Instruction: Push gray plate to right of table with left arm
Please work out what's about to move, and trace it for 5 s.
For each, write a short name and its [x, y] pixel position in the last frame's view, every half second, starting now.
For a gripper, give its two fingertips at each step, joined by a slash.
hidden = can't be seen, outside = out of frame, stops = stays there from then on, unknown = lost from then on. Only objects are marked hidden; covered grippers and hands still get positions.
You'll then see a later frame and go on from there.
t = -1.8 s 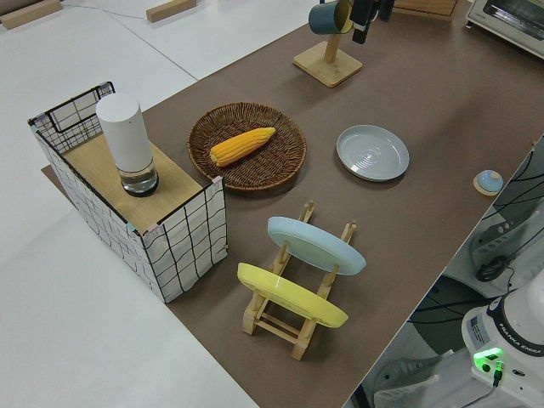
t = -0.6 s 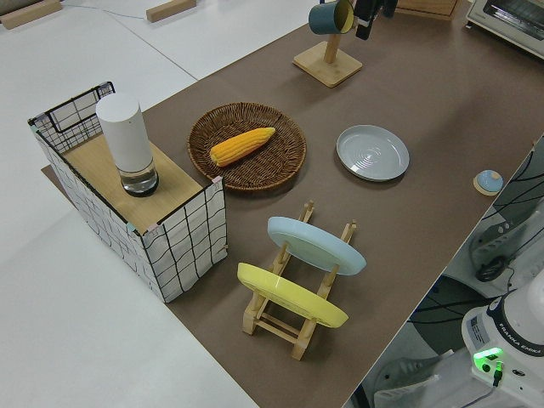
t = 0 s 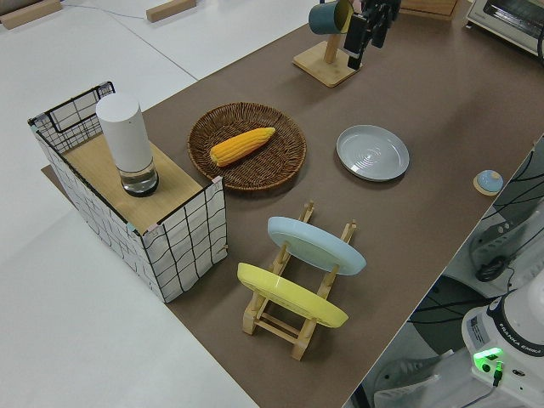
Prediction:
gray plate: [373, 153] [373, 153] [373, 153] [373, 153] [373, 153] [373, 153] [373, 153] [373, 153] [373, 152] [380, 148] [392, 140]
robot's left gripper: [373, 52]/[352, 72] [364, 99]/[345, 119] [366, 129]/[348, 151] [369, 159]/[354, 182] [371, 164]/[356, 185] [364, 174]/[357, 185] [361, 175]/[358, 181] [360, 175]/[359, 176] [360, 175]/[359, 176] [365, 171]/[364, 172] [379, 162]/[379, 163]

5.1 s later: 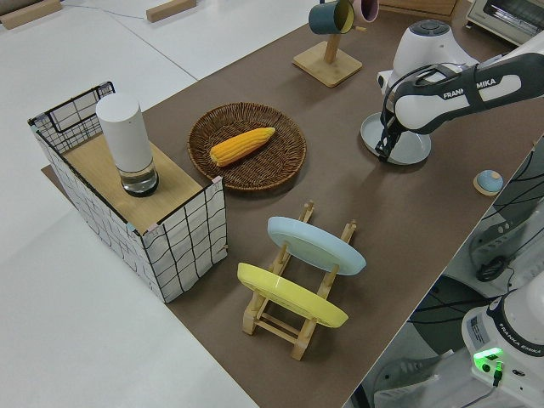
gray plate: [395, 139] [410, 127] [426, 116] [441, 106] [451, 97] [457, 90] stops
robot's left gripper: [382, 160]/[381, 161] [395, 147]/[394, 148] [410, 130]/[409, 131] [425, 119]/[424, 120] [435, 111]/[434, 112] [440, 105]/[439, 106] [442, 102]/[439, 105] [452, 93]/[439, 111] [459, 86]/[444, 106] [451, 78]/[435, 99] [435, 76]/[419, 96]

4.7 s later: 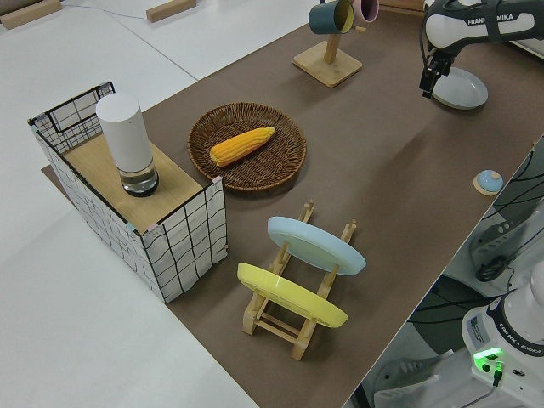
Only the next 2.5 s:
robot's left gripper: [442, 76]/[427, 97] [426, 72]/[410, 91] [406, 61]/[390, 80] [378, 39]/[361, 62] [359, 22]/[342, 47] [361, 17]/[342, 40]

